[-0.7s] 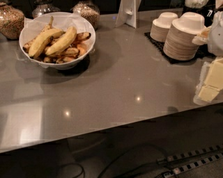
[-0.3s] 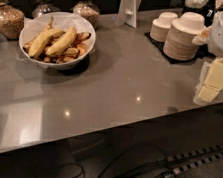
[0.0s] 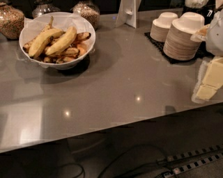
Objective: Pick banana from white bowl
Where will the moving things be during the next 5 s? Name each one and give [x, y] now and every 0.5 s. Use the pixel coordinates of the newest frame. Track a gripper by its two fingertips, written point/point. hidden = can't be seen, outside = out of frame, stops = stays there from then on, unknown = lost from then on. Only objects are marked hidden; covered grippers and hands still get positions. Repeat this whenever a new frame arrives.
robot gripper: [198, 100]/[192, 39] [176, 86]/[163, 24] [157, 74]/[139, 15] [140, 64]/[117, 7] [128, 55]/[104, 2] [117, 47]/[96, 0] [101, 41]/[86, 0] [99, 41]/[82, 0] [88, 39]/[72, 5] [78, 38]/[64, 12] [74, 41]/[62, 21]

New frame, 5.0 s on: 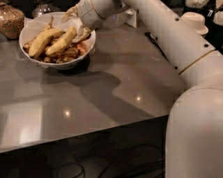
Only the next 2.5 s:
yellow banana: [63, 42] [63, 43] [62, 43] [62, 43] [63, 38] [70, 33]
robot gripper: [74, 41]/[62, 21] [72, 44]/[62, 26] [71, 46]/[62, 31] [71, 46]/[62, 32] [73, 42]/[64, 27] [82, 34]/[72, 20]

